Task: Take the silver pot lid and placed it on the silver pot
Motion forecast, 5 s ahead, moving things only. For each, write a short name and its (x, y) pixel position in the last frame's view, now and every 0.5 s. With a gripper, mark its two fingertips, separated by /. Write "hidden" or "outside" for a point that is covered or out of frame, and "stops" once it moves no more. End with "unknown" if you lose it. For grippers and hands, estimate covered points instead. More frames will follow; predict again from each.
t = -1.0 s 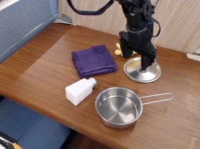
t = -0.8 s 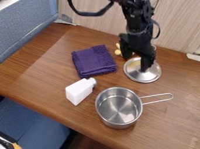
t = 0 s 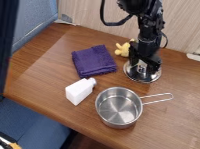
silver pot lid: (142, 70) (144, 69) (145, 68) (149, 68) (166, 63) (148, 62) (127, 84) (120, 96) (118, 101) (116, 105) (115, 105)
black robot gripper: (133, 66)/(151, 75) (137, 67)/(149, 72) (140, 68)/(146, 71) (144, 67)/(150, 70) (161, 63)/(167, 66) (143, 61)/(149, 66) (121, 84)/(127, 89) (114, 97)/(121, 102) (112, 101)/(119, 106) (110, 104)/(119, 111) (107, 98)/(125, 114)

